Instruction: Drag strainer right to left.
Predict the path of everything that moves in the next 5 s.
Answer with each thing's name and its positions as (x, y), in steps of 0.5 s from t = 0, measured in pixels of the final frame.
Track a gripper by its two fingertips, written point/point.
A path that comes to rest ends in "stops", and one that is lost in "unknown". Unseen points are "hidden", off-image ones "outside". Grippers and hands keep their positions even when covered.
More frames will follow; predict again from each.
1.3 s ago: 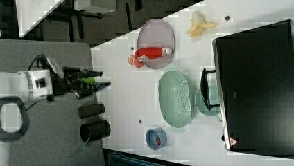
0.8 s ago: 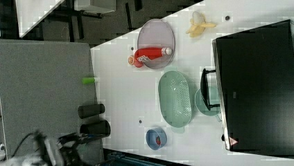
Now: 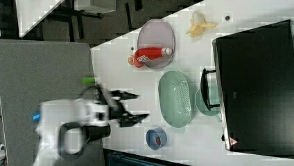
green oval strainer: (176, 99) (176, 99) (176, 99) (173, 98) (167, 96) (157, 98) (147, 101) (137, 103) (131, 103) (125, 102) (123, 102)
robot gripper: (139, 96)/(150, 115) (163, 89)/(170, 107) (175, 86)/(178, 103) (171, 86)/(174, 103) (163, 88)/(166, 104) (154, 89)/(156, 105) (145, 91)/(146, 107) (137, 92)/(137, 108) (130, 94)/(132, 109) (125, 95)/(127, 110) (126, 95)/(127, 110)

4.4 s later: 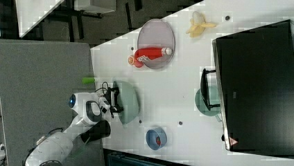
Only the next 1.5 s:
robot gripper: (125, 94)/(127, 110) (126, 95)/(127, 110) (126, 96)/(128, 110) (110, 87)/(115, 102)

